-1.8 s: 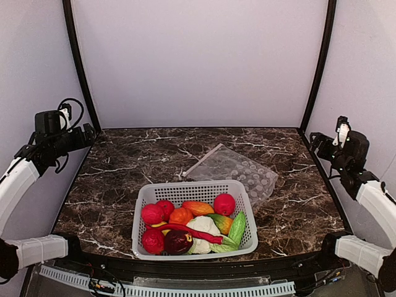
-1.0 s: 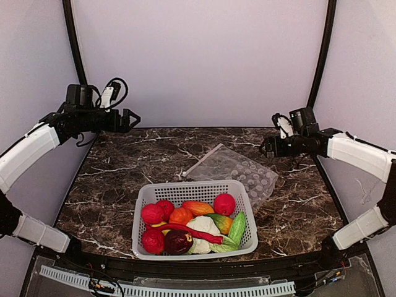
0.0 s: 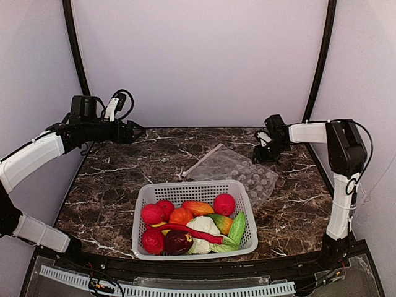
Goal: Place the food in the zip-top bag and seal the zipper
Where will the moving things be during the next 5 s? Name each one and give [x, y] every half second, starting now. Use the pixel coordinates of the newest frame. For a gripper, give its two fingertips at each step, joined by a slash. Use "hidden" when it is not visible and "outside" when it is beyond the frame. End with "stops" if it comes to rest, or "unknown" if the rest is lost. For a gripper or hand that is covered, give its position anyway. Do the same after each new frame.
clear zip-top bag: [234, 174] [234, 174] [234, 173] [230, 157] [220, 123] [206, 105] [202, 97] [199, 108] [190, 131] [189, 145] [194, 149]
left gripper: [145, 129]/[145, 131] [146, 129]/[146, 131] [146, 129]/[146, 131] [149, 131]/[149, 133] [149, 126]/[149, 129] [148, 125]/[148, 128] [148, 123]/[148, 126] [150, 127]/[150, 129] [153, 138]/[153, 140] [158, 148]/[158, 150] [160, 152]/[160, 153]
right gripper: [255, 153]/[253, 163] [255, 156]/[253, 165] [256, 163]/[255, 165] [245, 131]/[246, 133] [233, 98]/[233, 100] [239, 77]/[239, 80] [243, 68]/[243, 72] [234, 86]/[234, 89] [217, 105]/[216, 108] [217, 103]/[208, 114] [219, 107]/[211, 118]

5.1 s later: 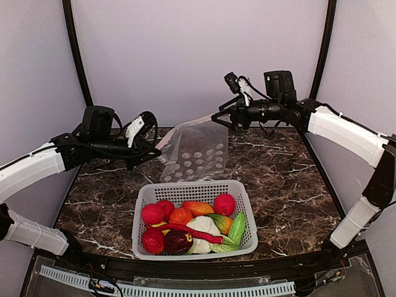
clear zip-top bag: [195, 150] [194, 150] [194, 144] [197, 144] [196, 145] [194, 146] [203, 159] [206, 166] [206, 170] stops
left gripper: [161, 152]/[161, 154] [167, 159]/[167, 161] [157, 136]/[157, 139] [158, 134]/[158, 136] [157, 133]/[157, 136] [157, 133]/[157, 135] [165, 147]/[165, 150] [170, 155]/[170, 158] [172, 160]/[172, 162] [174, 163]/[174, 165] [174, 163]/[174, 165]
right gripper: [218, 108]/[212, 118] [215, 119]/[215, 122] [222, 111]/[222, 115] [224, 111]/[224, 115] [223, 112]/[223, 116] [226, 113]/[222, 119] [232, 104]/[223, 115] [211, 119]/[206, 130] [188, 137]/[186, 145] [171, 151]/[172, 156] [169, 151]/[170, 155]

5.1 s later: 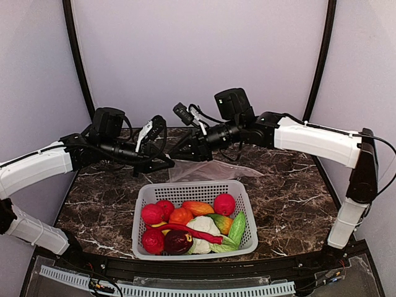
clear zip-top bag: [207, 173] [206, 173] [202, 172] [196, 168] [192, 167] [188, 164] [185, 162] [181, 159] [177, 156] [173, 153] [171, 153]
left gripper: [174, 163]/[174, 165] [174, 162]/[174, 165] [173, 160]/[173, 162] [169, 154]/[169, 157] [166, 151]/[166, 153] [162, 146]/[162, 149] [158, 142]/[158, 144] [154, 138]/[154, 140] [149, 134]/[149, 137] [144, 131]/[144, 134] [142, 130]/[142, 132]
right gripper: [169, 152]/[170, 155] [169, 152]/[170, 155] [169, 151]/[170, 154] [170, 147]/[171, 151] [172, 146]/[173, 149] [174, 146]/[175, 149] [176, 146]/[176, 149] [178, 146]/[178, 149] [181, 146]/[181, 149] [184, 145]/[185, 148] [189, 144]/[189, 147]

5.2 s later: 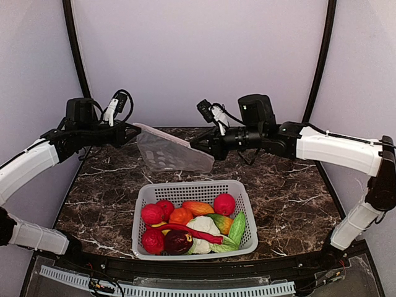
clear zip-top bag: [171, 152] [170, 151] [168, 150] [167, 150] [175, 152] [184, 156] [187, 158] [188, 157] [197, 153] [218, 149] [229, 147]
left gripper: [141, 129]/[141, 132] [139, 128]/[139, 130] [137, 127]/[137, 129] [136, 126]/[136, 129] [145, 130]/[145, 132] [154, 135]/[154, 137] [156, 136]/[156, 139] [155, 135]/[157, 139] [158, 134]/[160, 140] [165, 133]/[166, 138] [174, 134]/[175, 138]
right gripper: [190, 143]/[191, 146] [195, 144]/[195, 147] [199, 145]/[200, 148] [202, 145]/[203, 148] [206, 139]/[203, 147] [205, 136]/[200, 146] [195, 142]/[192, 148] [192, 142]/[192, 146] [199, 138]/[199, 141] [209, 134]/[210, 137] [212, 134]/[212, 137]

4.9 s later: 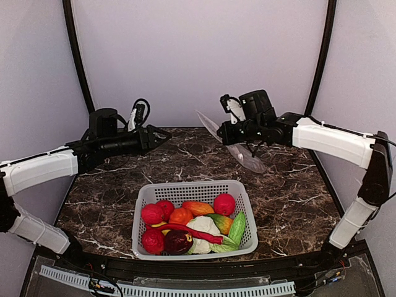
clear zip-top bag: [234, 145] [215, 153] [209, 152] [207, 153] [205, 153] [202, 153] [192, 141] [181, 129] [188, 143] [189, 149] [190, 150]
left gripper: [170, 133]/[171, 137] [185, 136]/[186, 140] [187, 138]/[188, 141] [184, 140]/[185, 143] [181, 145]/[181, 148] [174, 152]/[174, 154] [171, 131]/[171, 134] [174, 105]/[173, 108] [175, 132]/[175, 134] [177, 143]/[177, 145] [177, 146]/[177, 148]
right gripper: [217, 131]/[218, 134] [194, 141]/[195, 144] [190, 141]/[191, 144] [189, 142]/[190, 145] [193, 139]/[193, 142] [198, 135]/[199, 138] [198, 128]/[198, 131] [194, 126]/[194, 129] [201, 136]/[200, 140] [206, 140]/[203, 147] [196, 173]/[198, 180]

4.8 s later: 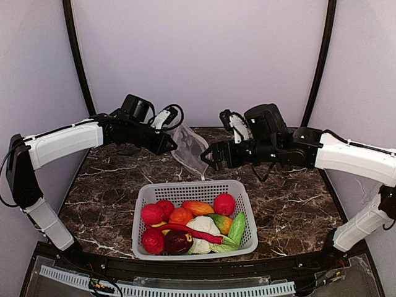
dark purple fruit: [178, 242] [178, 242] [178, 242] [178, 242] [178, 242] [178, 242] [178, 242] [185, 216] [197, 174] [196, 150] [192, 143]
right gripper: [204, 152]/[201, 158] [187, 197]/[194, 205] [173, 233]/[188, 243] [167, 238]/[185, 250] [171, 236]/[186, 247] [169, 238]/[186, 250] [167, 239]/[185, 251] [175, 212]/[189, 226] [190, 168]/[196, 185] [191, 144]/[194, 162] [186, 136]/[190, 154]

